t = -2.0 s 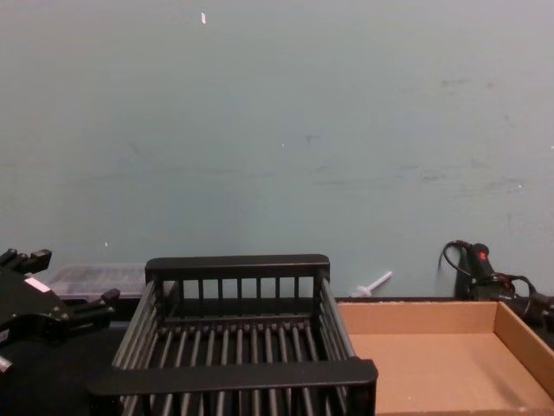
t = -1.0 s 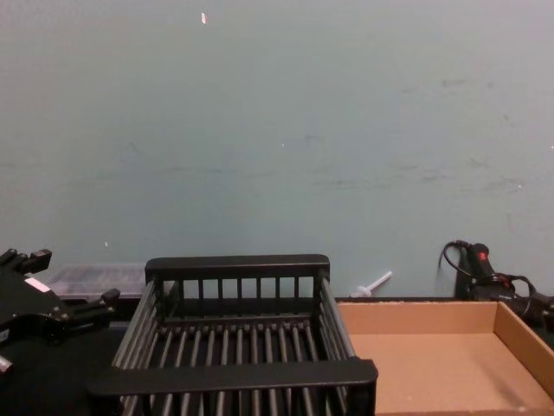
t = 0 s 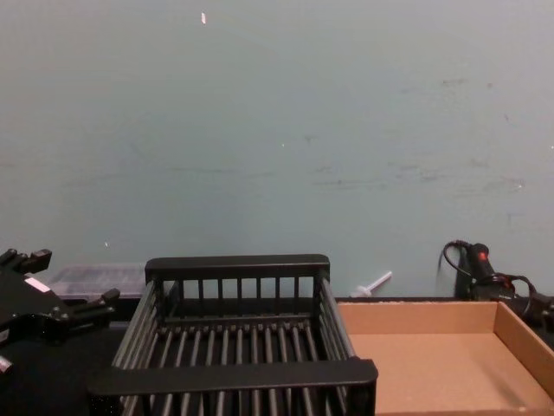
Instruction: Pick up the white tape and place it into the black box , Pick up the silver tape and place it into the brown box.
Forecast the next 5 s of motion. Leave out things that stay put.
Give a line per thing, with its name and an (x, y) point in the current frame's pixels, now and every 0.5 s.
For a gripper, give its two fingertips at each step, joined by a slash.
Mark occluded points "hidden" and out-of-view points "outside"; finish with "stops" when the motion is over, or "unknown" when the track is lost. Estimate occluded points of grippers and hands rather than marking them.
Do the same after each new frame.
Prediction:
robot's right gripper: (537, 291)/outside (537, 288)/outside (536, 285)/outside (529, 287)/outside (536, 333)/outside outside outside outside outside outside outside

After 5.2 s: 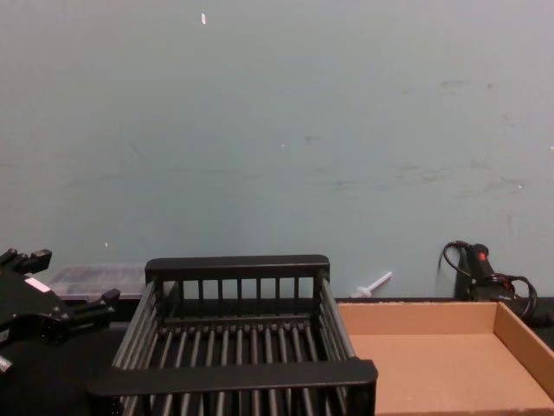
white tape roll: hidden hidden hidden hidden hidden hidden hidden (535, 335) (468, 264) (364, 230) (307, 252)
robot's right gripper: outside outside outside outside outside outside outside outside (504, 230)/(510, 227) (383, 191)/(388, 188) (301, 208)/(306, 204)

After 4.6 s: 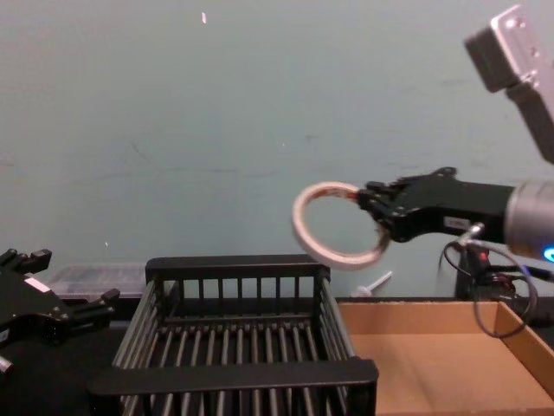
white tape roll: (341, 225) (298, 259) (265, 297) (269, 345) (269, 352) stops
robot's right gripper: (361, 189)/(366, 185) (292, 216)/(297, 211) (282, 244)/(288, 239) (276, 246)/(290, 232) (263, 255)/(300, 221) (259, 259)/(305, 218) (280, 248)/(326, 207) (344, 231)/(393, 191) (412, 280)/(463, 239) (413, 381)/(462, 333) outside

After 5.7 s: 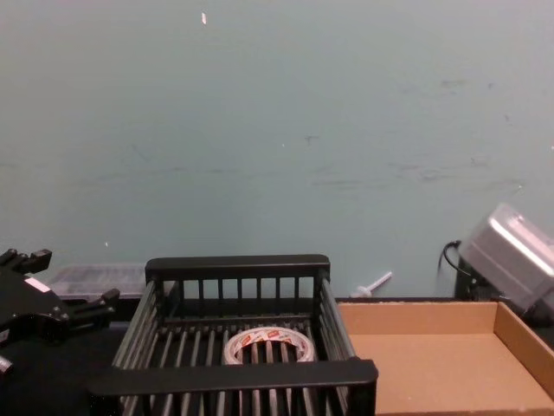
silver tape roll: hidden hidden hidden hidden hidden hidden hidden (427, 357) (440, 283) (428, 293) (425, 317)
robot's right gripper: outside outside outside outside outside outside outside (425, 324)/(433, 316) (448, 252)/(457, 248) (437, 268)/(446, 265) (432, 303)/(441, 300)

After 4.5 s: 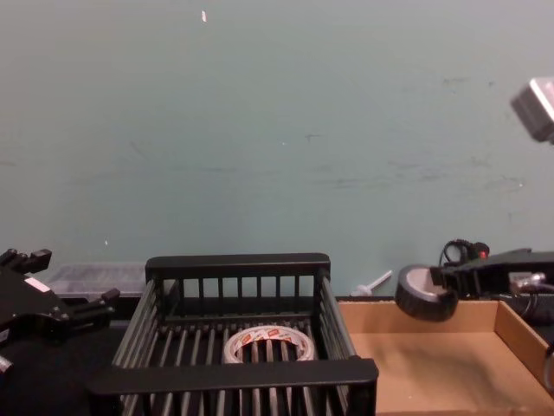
silver tape roll: (428, 293) (425, 317) (425, 340) (428, 359) stops
robot's right gripper: (437, 268)/(446, 265) (432, 303)/(441, 300) (427, 303)/(443, 298) (413, 306)/(454, 295) (408, 307)/(460, 293) (409, 291)/(462, 277) (444, 253)/(504, 239) (466, 275)/(530, 252) (463, 295)/(526, 271) stops

